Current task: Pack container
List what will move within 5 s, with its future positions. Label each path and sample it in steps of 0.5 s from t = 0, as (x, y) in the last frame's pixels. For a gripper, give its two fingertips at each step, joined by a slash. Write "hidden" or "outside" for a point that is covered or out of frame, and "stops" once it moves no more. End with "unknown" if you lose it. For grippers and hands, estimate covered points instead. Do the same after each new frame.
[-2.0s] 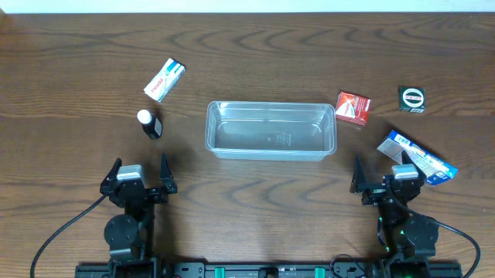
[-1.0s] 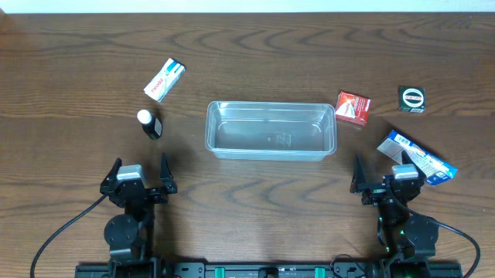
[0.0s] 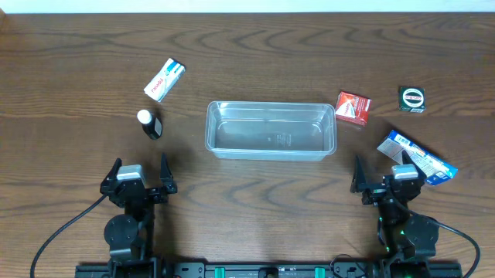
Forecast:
blue and white carton: (417, 158) (417, 158) (417, 158) (417, 158) (417, 158) (417, 158) (417, 158) (415, 158) (392, 130) (364, 95) (336, 82)
robot's right gripper: (359, 157)/(402, 153) (370, 150)/(416, 150) (365, 148)/(412, 142) (367, 98)/(415, 88) (337, 104)/(373, 100) (417, 120)/(426, 160) (431, 133)/(426, 172) (423, 143)/(423, 162) (414, 133)/(414, 133) (403, 88)/(403, 88) (322, 97)/(322, 97)

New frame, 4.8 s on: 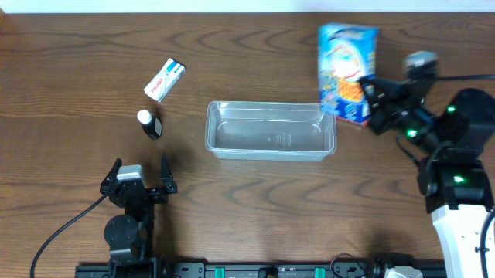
blue and white carton: (347, 73) (319, 94) (290, 115) (291, 120) (291, 123) (290, 123) (289, 122) (289, 121) (289, 127) stops
robot's right gripper: (360, 77)/(360, 77) (298, 108)/(298, 108) (295, 114)/(295, 114) (297, 124)/(297, 124) (295, 123)/(295, 123) (293, 125)/(293, 125) (292, 129)/(292, 118) (288, 123)/(290, 104) (288, 114)/(292, 93) (274, 116)/(298, 82) (248, 115)/(273, 94)

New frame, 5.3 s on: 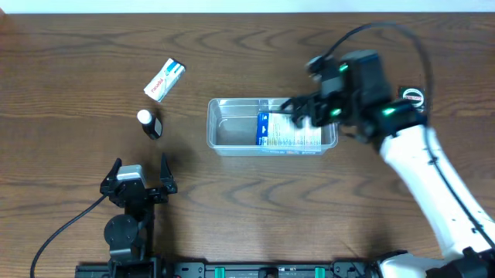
robot's right gripper: (285, 105)/(318, 97) (376, 74)/(414, 87) (357, 89)/(390, 100) (347, 93)/(380, 103) (336, 94)/(369, 100) (339, 103)/(372, 109) (342, 108)/(375, 117) (342, 108)/(375, 117) (343, 108)/(375, 117) (344, 106)/(374, 114) (344, 98)/(375, 106)

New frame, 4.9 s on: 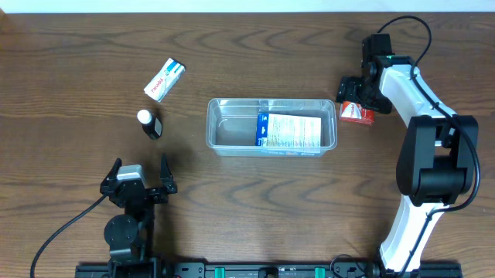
small red box: (357, 110) (357, 110) (359, 110) (361, 103) (342, 75) (269, 90) (244, 117) (239, 124) (239, 127) (242, 129) (244, 130)
robot's right gripper: (344, 99)/(375, 107) (345, 99)/(374, 106) (347, 100)/(372, 106) (353, 91)/(380, 98) (336, 56)/(363, 64) (245, 84)/(271, 81) (225, 113)/(252, 112) (227, 112)/(254, 114) (229, 120)/(255, 123) (233, 123)/(259, 126) (236, 123)/(264, 126)

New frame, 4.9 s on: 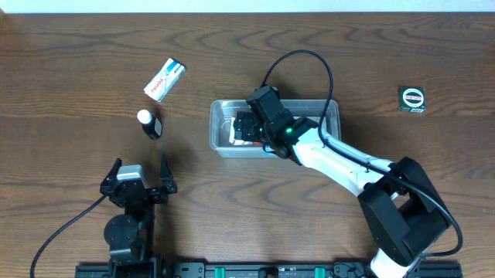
robot's right gripper: (236, 123)/(263, 126) (234, 122)/(267, 126) (235, 124)/(265, 123) (242, 121)/(275, 113) (374, 58)/(412, 69) (402, 75)/(437, 88) (406, 86)/(442, 94) (396, 100)/(431, 107) (400, 98)/(427, 103) (400, 100)/(424, 103) (400, 99)/(421, 103)

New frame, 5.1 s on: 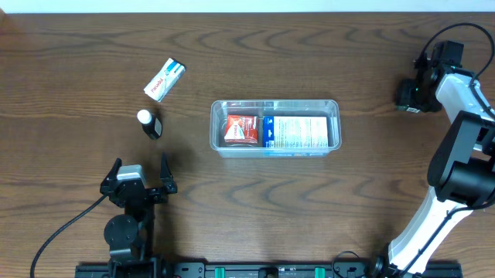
dark green box with round logo: (408, 99) (391, 54) (280, 75) (251, 106) (245, 123) stops
robot's right gripper: (400, 99)/(420, 103) (382, 51)/(399, 59) (270, 76)/(284, 78) (228, 115)/(251, 113) (237, 122)/(259, 121) (236, 125)/(258, 125) (232, 125)/(258, 126) (230, 125)/(258, 125) (243, 109)/(279, 107) (368, 83)/(403, 105) (412, 101)/(442, 131)

